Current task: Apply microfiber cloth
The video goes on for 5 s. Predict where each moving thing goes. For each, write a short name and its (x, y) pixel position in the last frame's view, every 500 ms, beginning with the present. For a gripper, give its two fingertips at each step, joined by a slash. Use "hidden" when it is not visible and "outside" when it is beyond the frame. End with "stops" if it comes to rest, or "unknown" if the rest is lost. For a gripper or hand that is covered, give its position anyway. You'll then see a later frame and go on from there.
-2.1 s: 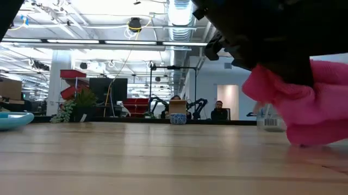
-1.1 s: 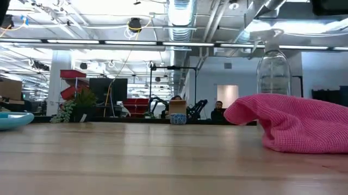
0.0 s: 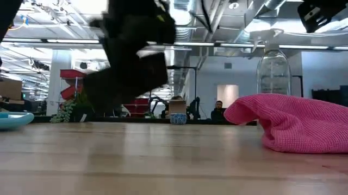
black smartphone: (126, 82) (112, 115) (134, 123) (146, 129) (146, 129) (146, 129) (142, 129) (130, 129) (115, 129) (112, 129) (112, 129)
left gripper: (127, 90)/(123, 84) (114, 122)/(111, 117) (141, 130)/(133, 120) (166, 128)/(156, 122) (171, 124)/(164, 120) (190, 119)/(185, 115) (185, 122)/(181, 119) (167, 115)/(163, 113) (162, 101)/(159, 99) (151, 57)/(140, 58) (137, 57)/(92, 65)
right gripper: (298, 0)/(309, 31) (304, 0)/(315, 30) (303, 2)/(315, 34) (304, 5)/(316, 39) (304, 5)/(317, 39) (303, 6)/(316, 40) (300, 7)/(315, 40) (302, 5)/(315, 36) (305, 1)/(317, 30) (334, 4)/(343, 44) (333, 22)/(324, 49)

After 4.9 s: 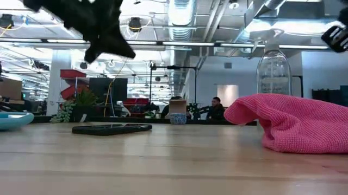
left gripper: (135, 56)/(89, 63) (145, 58)/(104, 76) (138, 64)/(101, 79) (120, 59)/(88, 78) (105, 54)/(76, 75) (99, 53)/(68, 73) (99, 58)/(67, 76) stops
right gripper: (338, 17)/(326, 43) (310, 39)/(313, 73) (287, 47)/(296, 79) (287, 47)/(296, 79) (287, 47)/(296, 79) (290, 44)/(297, 78) (308, 41)/(303, 73) (341, 42)/(316, 63) (324, 32)/(303, 52) (303, 32)/(293, 54) (289, 40)/(292, 64)

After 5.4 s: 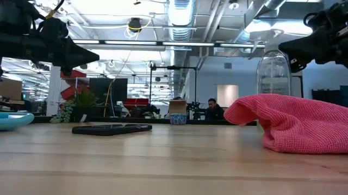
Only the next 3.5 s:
left gripper: (99, 58)/(67, 76) (97, 51)/(69, 73) (85, 37)/(70, 65) (70, 23)/(70, 55) stops

